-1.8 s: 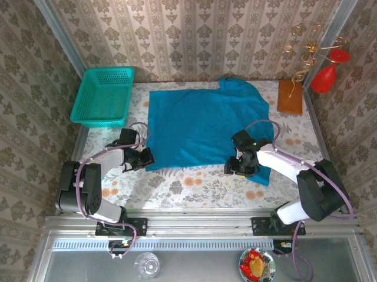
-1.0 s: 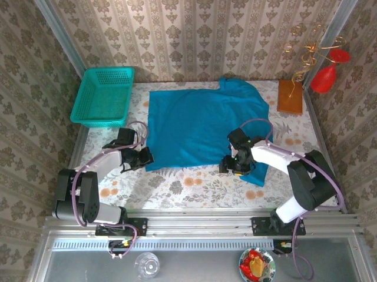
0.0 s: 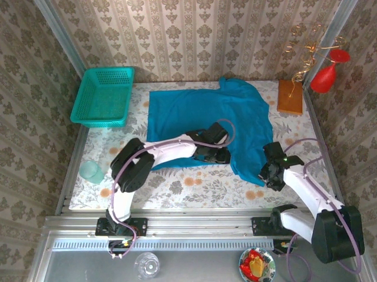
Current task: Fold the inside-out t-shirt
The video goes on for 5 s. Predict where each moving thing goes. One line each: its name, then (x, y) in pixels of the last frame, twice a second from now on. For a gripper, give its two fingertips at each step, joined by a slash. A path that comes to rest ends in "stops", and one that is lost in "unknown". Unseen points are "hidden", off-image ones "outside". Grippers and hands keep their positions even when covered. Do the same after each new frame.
teal t-shirt: (211, 129) (211, 129) (211, 129) (211, 129) (211, 129) (211, 129) (211, 129) (211, 129) (211, 129) (211, 133) (207, 142)
robot's left gripper: (224, 161)/(228, 161) (231, 168)/(237, 169) (231, 170)/(236, 171) (233, 171)/(234, 171) (233, 170)/(234, 171) (233, 171)/(234, 171) (235, 172)/(235, 172) (237, 175)/(240, 175) (187, 153)/(189, 153) (155, 167)/(156, 166) (147, 182)/(149, 181)
robot's right gripper: (264, 178)/(271, 184) (266, 181)/(273, 187) (265, 183)/(272, 189) (261, 185)/(266, 188) (258, 182)/(263, 187) (265, 179)/(266, 179) (276, 173)/(276, 174) (272, 172)/(276, 177) (241, 158)/(250, 164) (237, 163)/(252, 175) (236, 175)/(250, 189)

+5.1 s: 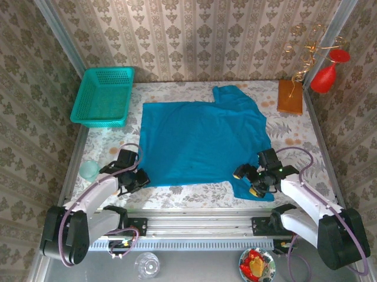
teal t-shirt: (206, 144) (206, 144) (206, 144) (206, 144) (206, 144) (206, 144) (206, 143) (207, 142) (208, 140) (209, 137) (210, 135)
robot's left gripper: (145, 183)/(148, 182) (138, 177)/(141, 175) (136, 178)/(139, 176) (133, 179)/(137, 177) (129, 183)/(134, 179) (132, 188)/(137, 184) (137, 187)/(139, 186) (137, 180)/(137, 179) (141, 167)/(141, 167) (145, 152)/(146, 152) (143, 152)/(144, 152)
robot's right gripper: (236, 177)/(249, 190) (254, 177)/(263, 185) (260, 191)/(265, 198) (256, 194)/(259, 199) (256, 193)/(257, 194) (257, 193)/(257, 194) (258, 191)/(258, 192) (266, 187)/(267, 188) (266, 171)/(267, 172) (259, 145)/(259, 145) (253, 139)/(253, 140)

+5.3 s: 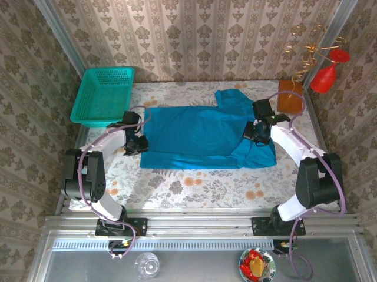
teal t-shirt: (210, 135) (210, 135) (210, 135) (211, 144) (212, 147) stops
robot's left gripper: (142, 151)/(145, 150) (146, 148)/(149, 147) (154, 163)/(154, 162) (148, 173)/(148, 173) (147, 166)/(147, 165) (151, 173)/(151, 173) (150, 173)/(150, 173) (150, 173)/(150, 173) (149, 173)/(150, 173) (147, 175)/(147, 175) (146, 175)/(147, 175)
robot's right gripper: (250, 136)/(250, 137) (242, 130)/(253, 133) (250, 145)/(263, 155) (260, 158)/(270, 172) (246, 155)/(256, 162) (229, 160)/(235, 159) (243, 171)/(250, 171) (246, 170)/(247, 170) (240, 151)/(240, 151) (236, 150)/(246, 150) (238, 153)/(252, 161)

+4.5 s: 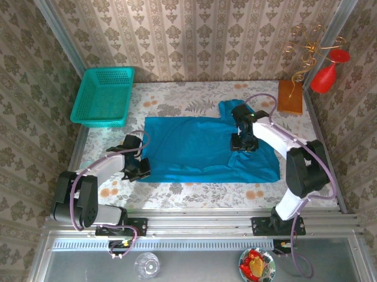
robot's left gripper: (147, 175)/(147, 175) (146, 175)/(147, 175) (146, 175)/(146, 174) (151, 168)/(151, 167) (148, 170)/(148, 169) (160, 156)/(161, 156) (176, 151)/(179, 153) (179, 158)/(180, 161) (178, 163)/(178, 166) (178, 166)/(178, 168) (177, 168)/(177, 168)
robot's right gripper: (236, 150)/(246, 150) (239, 154)/(252, 162) (236, 129)/(245, 139) (255, 160)/(266, 171) (267, 162)/(276, 174) (232, 154)/(240, 155) (224, 163)/(229, 159) (231, 159)/(238, 157) (230, 159)/(237, 158) (236, 155)/(236, 155) (239, 156)/(239, 156)

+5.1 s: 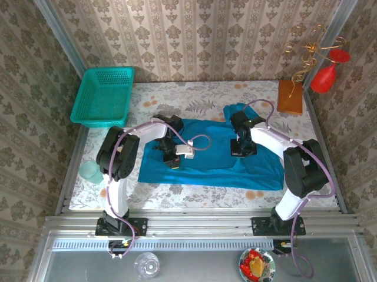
robot's left gripper: (176, 167)/(176, 168) (173, 160)/(173, 160) (164, 152)/(167, 154) (154, 172)/(156, 172) (149, 178)/(151, 177) (150, 174)/(152, 173) (148, 178)/(149, 177) (145, 183)/(146, 182) (145, 151)/(148, 150) (143, 121)/(149, 120) (145, 123)/(151, 123)
robot's right gripper: (239, 156)/(240, 156) (239, 155)/(241, 155) (245, 144)/(255, 149) (251, 153)/(263, 162) (260, 151)/(269, 162) (264, 166)/(273, 180) (269, 172)/(273, 188) (271, 172)/(276, 187) (258, 151)/(265, 162) (246, 145)/(254, 151) (246, 139)/(255, 146)

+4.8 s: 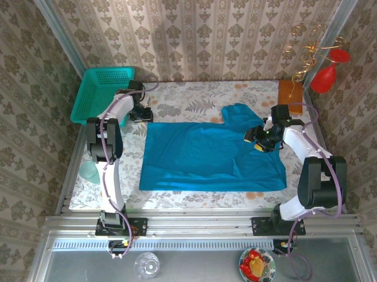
robot's left gripper: (144, 121)/(150, 121) (146, 126)/(151, 126) (148, 126)/(149, 126) (149, 126)/(149, 126) (149, 126)/(149, 126) (149, 125)/(149, 125) (146, 113)/(146, 113) (143, 121)/(143, 121) (142, 139)/(142, 139) (142, 148)/(143, 147) (141, 144)/(146, 142)
robot's right gripper: (246, 140)/(255, 146) (247, 135)/(256, 141) (253, 117)/(260, 120) (249, 106)/(255, 107) (245, 110)/(251, 110) (251, 107)/(252, 107) (261, 90)/(261, 90) (266, 110)/(267, 110) (273, 135)/(274, 135) (274, 146)/(274, 146) (265, 142)/(272, 144)

